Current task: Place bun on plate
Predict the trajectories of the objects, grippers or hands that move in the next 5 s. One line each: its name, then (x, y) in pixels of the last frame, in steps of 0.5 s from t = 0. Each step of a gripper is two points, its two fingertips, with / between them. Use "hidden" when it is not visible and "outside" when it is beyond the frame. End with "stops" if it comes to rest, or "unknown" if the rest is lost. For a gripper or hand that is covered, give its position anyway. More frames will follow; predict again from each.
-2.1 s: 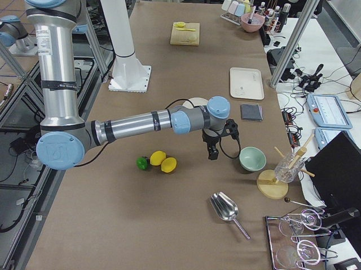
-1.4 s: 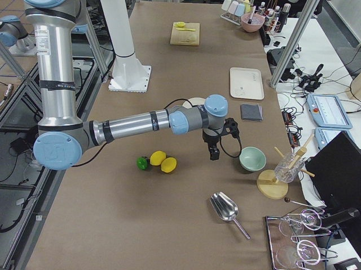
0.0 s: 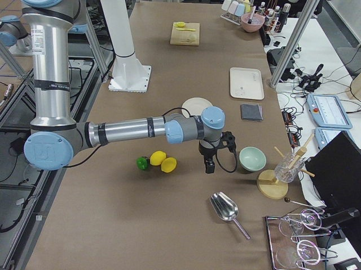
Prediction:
round cream plate: (198, 110) (198, 110) (198, 110) (198, 110) (198, 110) (198, 110) (198, 110) (199, 107) (201, 102) (203, 96) (200, 87)
robot's right gripper: (204, 154)/(208, 171) (206, 152)/(210, 170) (206, 153)/(210, 170) (207, 156)/(211, 173) (207, 153)/(212, 170) (209, 136)/(212, 152) (203, 115)/(205, 128) (198, 114)/(200, 125) (199, 118)/(200, 124) (202, 113)/(203, 114) (201, 90)/(201, 91)

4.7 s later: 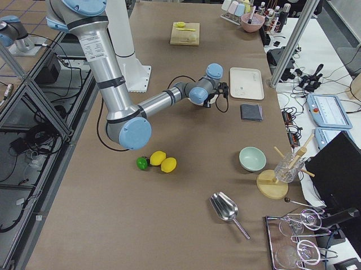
round cream plate: (204, 94) (197, 83) (192, 76) (190, 79) stops
small pale bun: (192, 38) (192, 38) (192, 38) (192, 38) (192, 38) (192, 38) (193, 45) (193, 57) (191, 67) (189, 75) (187, 80)
robot's left gripper: (205, 0)/(203, 4) (206, 6)/(206, 10) (201, 24)/(202, 28) (196, 32)/(196, 37) (193, 36)/(192, 41) (193, 39)/(192, 41) (195, 40)/(195, 42) (194, 56)/(194, 58) (188, 76)/(188, 78) (186, 79)/(187, 83) (191, 72)/(193, 78)
robot's right gripper: (204, 106)/(204, 106) (197, 86)/(197, 86) (190, 85)/(190, 86) (192, 83)/(192, 90) (196, 79)/(196, 90) (198, 79)/(197, 90) (207, 76)/(206, 88) (223, 91)/(222, 104) (226, 115)/(228, 130) (224, 124)/(227, 139) (225, 124)/(228, 139)

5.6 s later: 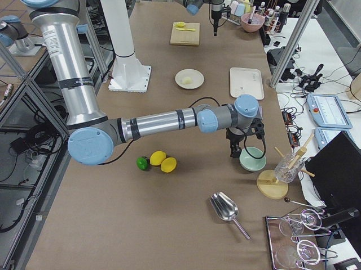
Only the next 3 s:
robot's left gripper: (215, 33)/(214, 39) (218, 8)/(216, 13) (217, 1)/(215, 5) (214, 1)/(212, 5) stops
robot's right gripper: (228, 138)/(232, 155) (222, 152)/(228, 170) (218, 158)/(223, 177) stops

